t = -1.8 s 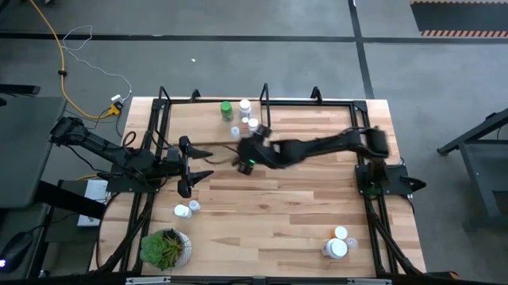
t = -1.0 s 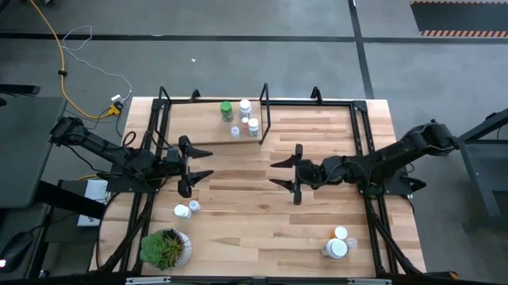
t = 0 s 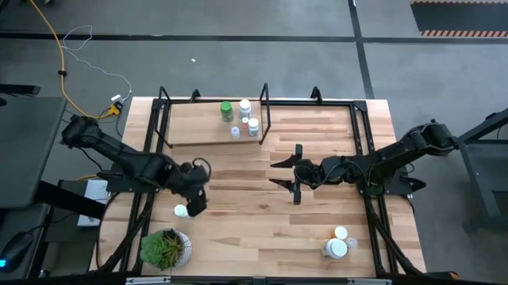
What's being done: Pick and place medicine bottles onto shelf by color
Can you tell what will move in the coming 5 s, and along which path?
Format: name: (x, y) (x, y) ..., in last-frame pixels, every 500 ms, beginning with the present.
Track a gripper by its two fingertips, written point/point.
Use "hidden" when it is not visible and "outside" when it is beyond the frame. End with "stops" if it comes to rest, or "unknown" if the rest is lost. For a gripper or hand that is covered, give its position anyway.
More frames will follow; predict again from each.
robot's left gripper: (203, 188)/(208, 201) (193, 199)/(200, 212) (193, 200)/(199, 212) (191, 199)/(195, 209) (193, 200)/(195, 206) (205, 180)/(208, 187) (216, 134)/(220, 139) (224, 123)/(228, 128) (222, 117)/(227, 122) stops

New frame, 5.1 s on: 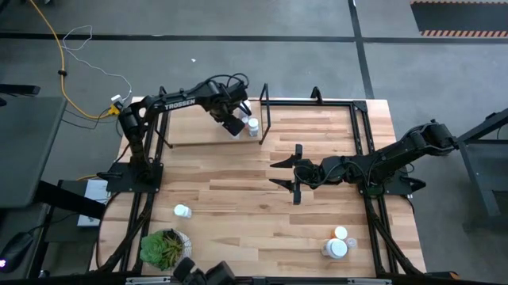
robot's left gripper: (223, 120)/(228, 124) (225, 119)/(230, 123) (224, 118)/(230, 124) (224, 110)/(232, 117) (231, 106)/(237, 115) (219, 154)/(218, 167) (216, 161)/(215, 175) stops
robot's right gripper: (269, 179)/(270, 167) (269, 179)/(270, 167) (269, 179)/(270, 167) (269, 179)/(270, 167) (269, 180)/(270, 167) (269, 180)/(270, 167) (269, 178)/(271, 167) (309, 220)/(314, 210) (341, 242)/(350, 234) (342, 249)/(350, 240) (340, 253)/(352, 238)

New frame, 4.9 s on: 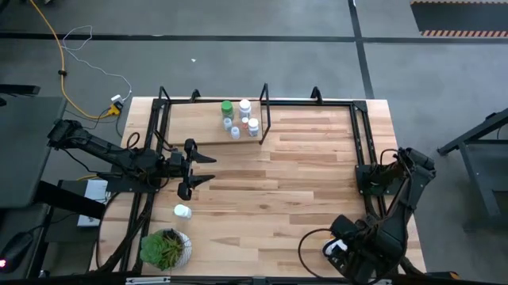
robot's right gripper: (339, 249)/(351, 234) (334, 252)/(348, 239) (329, 252)/(344, 240) (330, 253)/(345, 242) (338, 251)/(352, 238) (338, 260)/(350, 244) (336, 252)/(347, 236) (343, 230)/(354, 219) (337, 245)/(348, 235) (332, 260)/(342, 245) (341, 252)/(353, 240)

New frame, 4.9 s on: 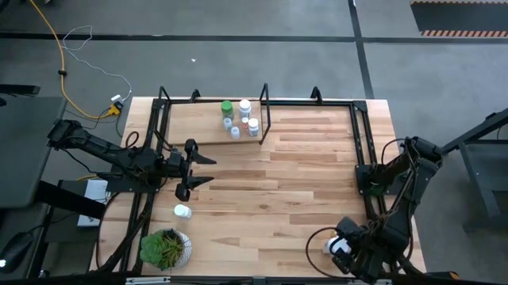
large white medicine bottle: (336, 247) (335, 246) (335, 246) (335, 244) (335, 243) (335, 243) (335, 244) (334, 245) (308, 231) (270, 195) (241, 161)
robot's left gripper: (216, 163)/(214, 177) (217, 160)/(216, 174) (217, 160)/(216, 174) (217, 160)/(216, 174) (217, 160)/(216, 174) (217, 160)/(216, 174) (217, 160)/(216, 174) (217, 160)/(216, 174) (217, 160)/(216, 174) (211, 161)/(207, 175) (205, 165)/(201, 179)
robot's right gripper: (340, 256)/(352, 243) (335, 249)/(348, 237) (332, 250)/(344, 238) (333, 247)/(345, 234) (331, 250)/(343, 237) (332, 248)/(344, 235) (335, 251)/(347, 238) (335, 250)/(345, 239) (325, 247)/(332, 237) (271, 202)/(275, 190) (248, 155)/(252, 144)

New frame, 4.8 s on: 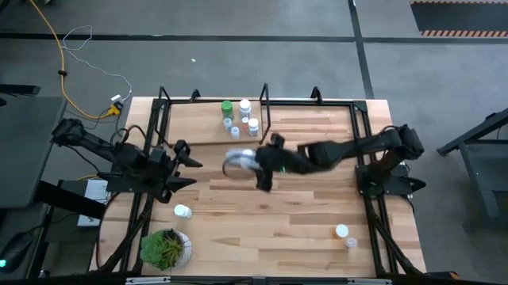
large white medicine bottle: (242, 158) (240, 165) (239, 171) (237, 178) (235, 184) (234, 184) (223, 166) (209, 144) (207, 131) (209, 126) (211, 124)
robot's left gripper: (202, 166)/(197, 180) (214, 168)/(213, 182) (221, 168)/(221, 187) (230, 165)/(232, 185) (238, 178)/(236, 197) (238, 179)/(236, 194) (230, 172)/(231, 183) (209, 138)/(215, 146) (205, 130)/(214, 133) (206, 124)/(215, 125) (208, 124)/(218, 124)
robot's right gripper: (249, 166)/(253, 154) (245, 168)/(247, 155) (245, 178)/(247, 165) (243, 183)/(244, 170) (240, 189)/(239, 175) (241, 190)/(240, 176) (252, 182)/(252, 166) (272, 183)/(274, 169) (262, 176)/(264, 162) stops

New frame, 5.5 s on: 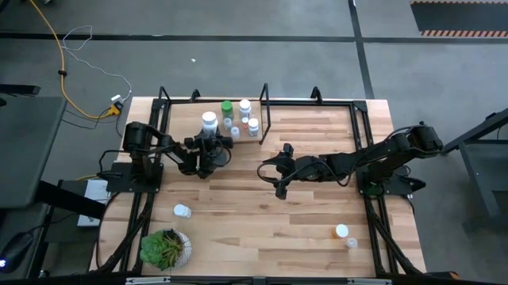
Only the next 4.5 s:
robot's left gripper: (207, 126)/(217, 126) (208, 126)/(221, 127) (208, 123)/(222, 125) (212, 119)/(225, 121) (213, 120)/(226, 122) (210, 119)/(225, 122) (208, 120)/(227, 124) (205, 112)/(225, 116) (203, 105)/(224, 116) (203, 149)/(214, 171)

